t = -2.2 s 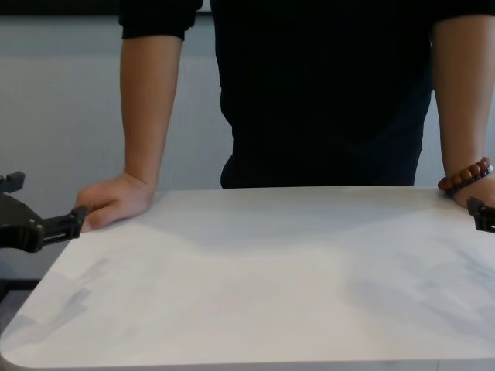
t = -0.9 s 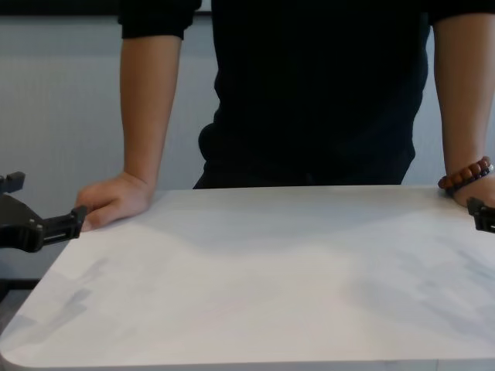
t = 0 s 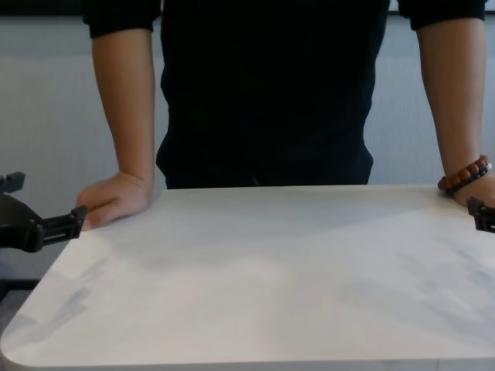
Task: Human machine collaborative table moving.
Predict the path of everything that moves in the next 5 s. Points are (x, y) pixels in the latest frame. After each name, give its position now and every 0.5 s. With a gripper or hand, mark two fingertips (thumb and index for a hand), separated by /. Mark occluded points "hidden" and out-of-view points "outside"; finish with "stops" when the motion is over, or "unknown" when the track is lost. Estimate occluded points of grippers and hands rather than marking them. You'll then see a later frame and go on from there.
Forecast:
left gripper: (22, 175)/(85, 208) (22, 175)/(85, 208) (14, 170)/(75, 207) outside outside outside outside outside outside (40, 313)/(54, 369) (59, 307)/(70, 369)
right gripper: (469, 199)/(493, 166) (469, 199)/(493, 166) (460, 202)/(493, 169) (448, 224)/(493, 191) outside outside outside outside outside outside outside

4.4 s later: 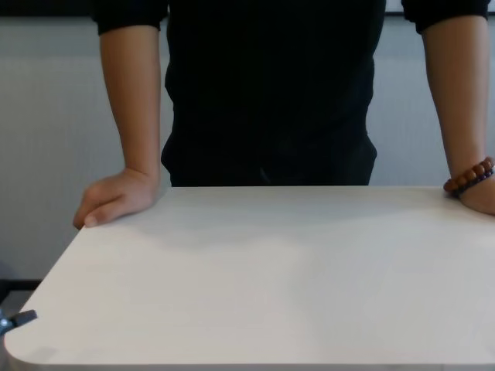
left gripper: (36, 314)/(50, 369) (55, 308)/(67, 369) (75, 303)/(84, 369) (73, 297)/(85, 369) stops
hand on the left: (88, 223)/(78, 227) (89, 222)/(79, 226) (90, 220)/(80, 224) (86, 220)/(77, 226) (92, 216)/(82, 220) stops

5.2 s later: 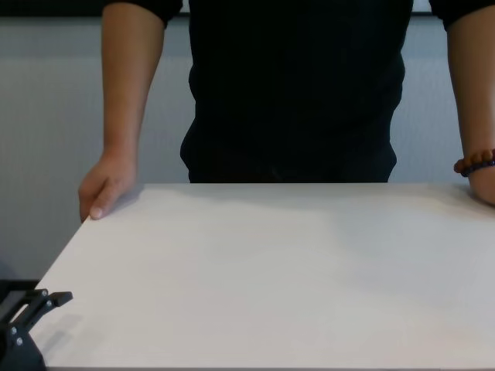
left gripper: (72, 295)/(85, 369) (71, 295)/(85, 369) (71, 294)/(84, 369) (71, 294)/(84, 369) (71, 294)/(84, 369) (73, 301)/(84, 369) (77, 314)/(84, 368) (78, 321)/(82, 354) stops

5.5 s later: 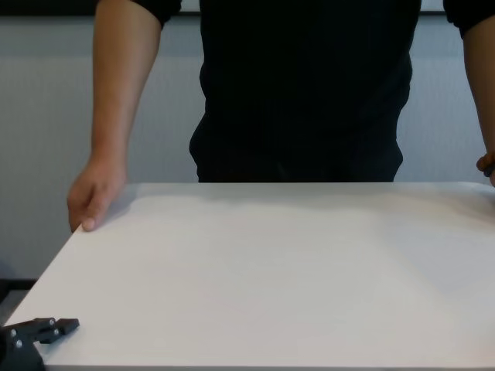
white table: (285, 276) (285, 268) (286, 261) (287, 251) (289, 230) (295, 218) (301, 209) (305, 206) (306, 208) (309, 215) (308, 217)
left gripper: (79, 322)/(82, 351) (89, 313)/(91, 340) (98, 303)/(101, 329) (108, 290)/(111, 316) (121, 266)/(122, 290) (139, 250)/(140, 272) (156, 237)/(157, 257) (170, 233)/(170, 253) (179, 237)/(179, 256) (182, 248)/(182, 267) (183, 250)/(183, 270)
right gripper: outside outside outside outside outside outside (485, 247)/(488, 225) (473, 247)/(476, 226) (463, 254)/(465, 233) (463, 258)/(466, 238) (461, 262)/(464, 241)
hand on the left: (87, 227)/(73, 231) (90, 221)/(75, 224) (92, 214)/(77, 218) (95, 205)/(80, 209) (100, 188)/(84, 192) (109, 178)/(93, 183) (118, 171)/(102, 176) (125, 167)/(109, 171) (126, 165)/(111, 169) (133, 175)/(118, 179) (128, 178)/(113, 182)
hand on the right: (493, 221)/(493, 224) (493, 213)/(493, 216) (493, 206)/(493, 209) (493, 195)/(493, 199) (493, 175)/(493, 179) (493, 169)/(493, 172) (493, 165)/(493, 169) (493, 168)/(493, 171) (493, 175)/(493, 179) (493, 178)/(493, 181) (493, 182)/(493, 183)

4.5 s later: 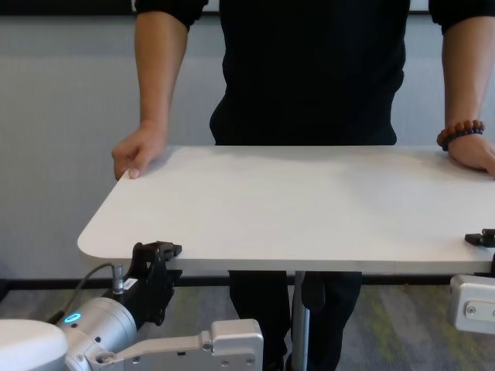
left gripper: (182, 248)/(182, 267) (183, 250)/(183, 270) (184, 251)/(184, 270) (184, 251)/(184, 270) (183, 250)/(183, 270) (183, 246)/(183, 274) (183, 240)/(183, 280) (182, 232)/(183, 291) (177, 229)/(179, 290) (170, 228)/(172, 290) (154, 228)/(158, 293)
right gripper: (463, 258)/(466, 238) (461, 262)/(464, 241) (460, 263)/(463, 242) (460, 263)/(463, 242) (460, 263)/(463, 242) (459, 269)/(462, 241) (458, 277)/(462, 238) (456, 293)/(464, 232) (455, 292)/(462, 229) (456, 295)/(463, 230) (461, 304)/(468, 235)

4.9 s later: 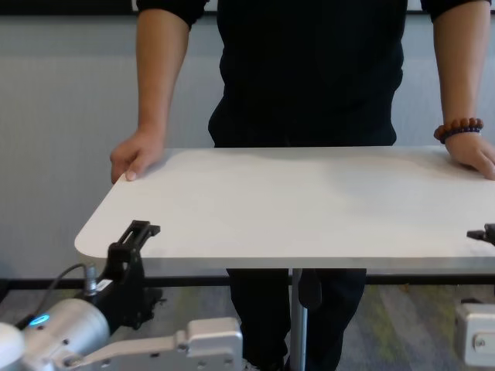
left gripper: (159, 229)/(162, 293) (130, 225)/(139, 294) (101, 220)/(116, 296) (115, 230)/(150, 297) (130, 223)/(181, 279) (135, 203)/(193, 248) (140, 171)/(202, 217) (146, 134)/(211, 184) (151, 113)/(218, 165) (154, 116)/(220, 168) (157, 119)/(223, 170)
right gripper: (461, 301)/(467, 234) (462, 312)/(473, 238) (463, 322)/(480, 242) (440, 288)/(479, 212) (425, 254)/(479, 186) (424, 232)/(481, 172) (421, 198)/(482, 141) (418, 160)/(483, 106) (415, 138)/(483, 87) (413, 140)/(482, 92) (410, 143)/(481, 96)

